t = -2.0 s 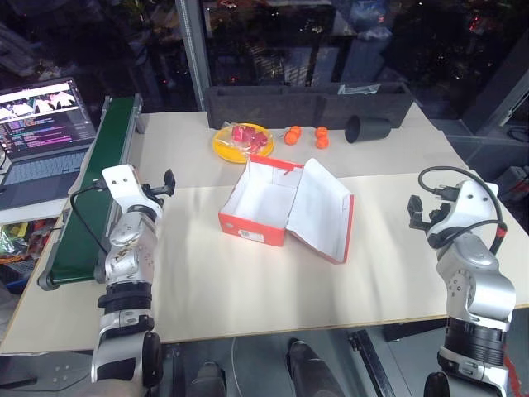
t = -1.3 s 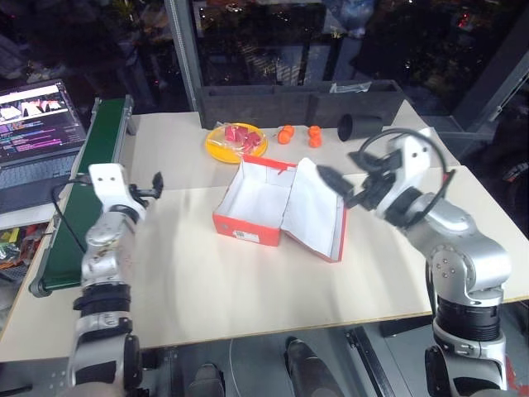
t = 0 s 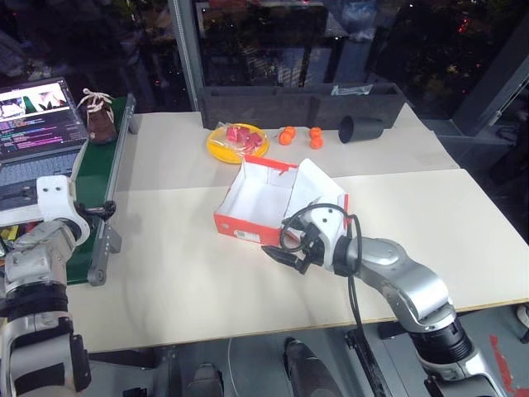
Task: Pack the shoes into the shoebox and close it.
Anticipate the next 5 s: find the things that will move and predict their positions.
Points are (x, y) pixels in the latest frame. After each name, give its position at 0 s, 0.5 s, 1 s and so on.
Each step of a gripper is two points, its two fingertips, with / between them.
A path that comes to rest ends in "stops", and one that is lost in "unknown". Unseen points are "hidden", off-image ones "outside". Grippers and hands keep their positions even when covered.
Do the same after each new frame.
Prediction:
brown shoe with pink stripes: (101, 120) (95, 141) (86, 167) (79, 190) (89, 182) (122, 153) (185, 152) (216, 152) (247, 153) (261, 169) (275, 194)
left gripper: (66, 201)/(112, 203) (64, 199)/(109, 201) (53, 180)/(93, 184) (68, 189)/(91, 194) (79, 177)/(95, 182) (112, 156)/(125, 159) (176, 154)/(186, 157) (207, 154)/(215, 157) (238, 153)/(244, 156) (238, 160)/(246, 167) (229, 173)/(240, 185)
right gripper: (261, 246)/(282, 221) (265, 246)/(285, 222) (264, 247)/(286, 222) (261, 245)/(283, 220) (268, 240)/(289, 216) (273, 201)/(298, 183) (269, 159)/(294, 150) (264, 152)/(281, 144) (260, 145)/(267, 139) (267, 159)/(272, 153) (280, 183)/(284, 177)

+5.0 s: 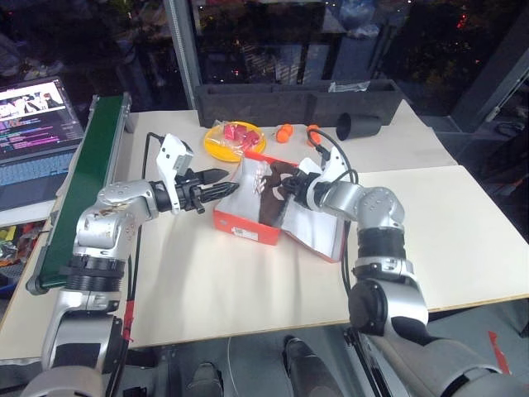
brown shoe with pink stripes: (275, 194) (278, 199) (268, 200) (265, 201) (270, 201) stops
brown shoe with pink stripes: hidden hidden hidden hidden hidden hidden (115, 96) (110, 112) (103, 132) (96, 154) (90, 178)
left gripper: (229, 173)/(240, 185) (237, 177)/(248, 190) (240, 178)/(251, 191) (213, 180)/(229, 191) (119, 178)/(155, 179) (55, 178)/(98, 179) (58, 180)/(100, 181) (62, 177)/(104, 180) (56, 176)/(98, 180) (51, 172)/(93, 177) (62, 178)/(96, 184)
right gripper: (280, 183)/(284, 177) (281, 179)/(292, 172) (276, 154)/(299, 149) (260, 173)/(284, 159) (264, 231)/(284, 202) (247, 223)/(269, 195) (248, 221)/(271, 196) (250, 220)/(273, 197) stops

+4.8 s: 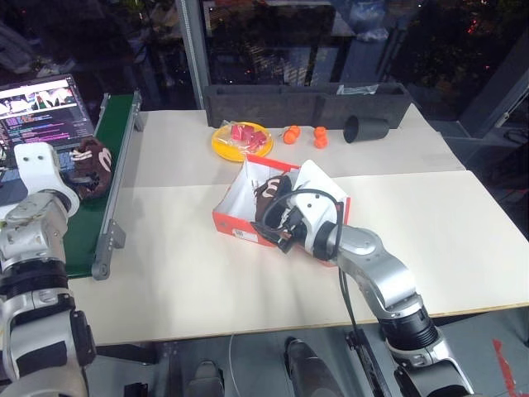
brown shoe with pink stripes: (91, 169) (89, 191) (137, 175) (185, 158) (221, 169) (251, 179) (262, 173) (257, 170) (255, 165) (257, 153) (280, 138)
left gripper: (51, 171)/(93, 176) (78, 189)/(99, 196) (128, 172)/(143, 180) (178, 154)/(186, 165) (219, 162)/(218, 175) (250, 169)/(243, 183) (261, 166)/(254, 178) (258, 164)/(251, 177) (256, 156)/(249, 172) (243, 129)/(241, 164) (219, 159)/(222, 187)
right gripper: (250, 222)/(273, 199) (255, 219)/(277, 197) (257, 204)/(282, 185) (260, 189)/(288, 173) (269, 163)/(288, 153) (264, 159)/(274, 152) (265, 180)/(274, 171) (272, 186)/(278, 177) (271, 181)/(277, 175) (266, 172)/(271, 166) (284, 154)/(289, 149)

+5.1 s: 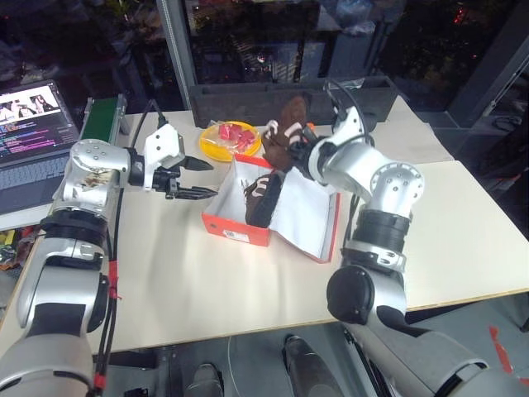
red shoebox with hinged lid: (272, 208) (272, 208) (271, 209) (269, 213) (274, 212) (279, 210) (284, 209) (290, 209) (303, 200) (260, 198) (260, 200)
brown shoe with pink stripes: (263, 200) (263, 200) (262, 202) (261, 207) (266, 205) (270, 202) (276, 201) (281, 202) (281, 200) (275, 201) hidden
brown shoe with pink stripes: (286, 135) (244, 160) (239, 184) (236, 197) (235, 201) (240, 200) (245, 199) (249, 199) (252, 201) hidden hidden
left gripper: (214, 168)/(218, 194) (206, 170)/(212, 194) (205, 167)/(210, 192) (203, 165)/(209, 190) (203, 164)/(208, 189) (199, 175)/(208, 198) (194, 189)/(204, 209) (197, 188)/(206, 208) (201, 184)/(211, 204) (193, 182)/(204, 202) (189, 184)/(201, 204)
right gripper: (288, 150)/(293, 145) (250, 170)/(255, 164) (245, 189)/(251, 183) (243, 202)/(250, 195) (236, 203)/(255, 190) (271, 186)/(283, 178) (287, 254)/(298, 251) (308, 257)/(316, 255) (355, 238)/(365, 237) (270, 156)/(277, 156) (260, 210)/(261, 199)

